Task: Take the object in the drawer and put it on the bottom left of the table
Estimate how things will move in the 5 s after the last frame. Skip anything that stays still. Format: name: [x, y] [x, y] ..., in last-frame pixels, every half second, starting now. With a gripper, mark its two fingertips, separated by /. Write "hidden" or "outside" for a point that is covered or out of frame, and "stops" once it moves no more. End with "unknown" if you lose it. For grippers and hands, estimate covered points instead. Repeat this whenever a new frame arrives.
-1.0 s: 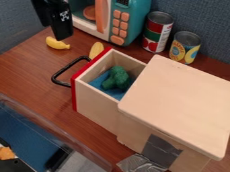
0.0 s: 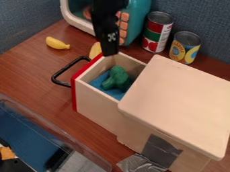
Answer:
green toy broccoli: [116, 78] [116, 78] [116, 78] [117, 80] [118, 81] [115, 77] [93, 50] [70, 23] [30, 41] [3, 64] hidden
black robot gripper: [111, 54]/[101, 39] [118, 75]/[109, 59] [121, 87]/[113, 72] [119, 89]/[113, 74] [118, 90]/[112, 75] [114, 86]/[111, 78] [92, 59]/[89, 52] [69, 32]/[66, 27] [34, 47]/[29, 42] [9, 70]/[4, 65] [1, 72]/[0, 66]

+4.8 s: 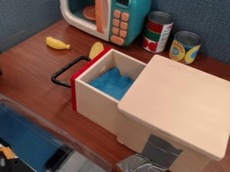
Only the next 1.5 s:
black robot gripper: [0, 75]/[0, 70] [3, 69]/[0, 61] [5, 62]/[0, 52] [7, 57]/[0, 45]

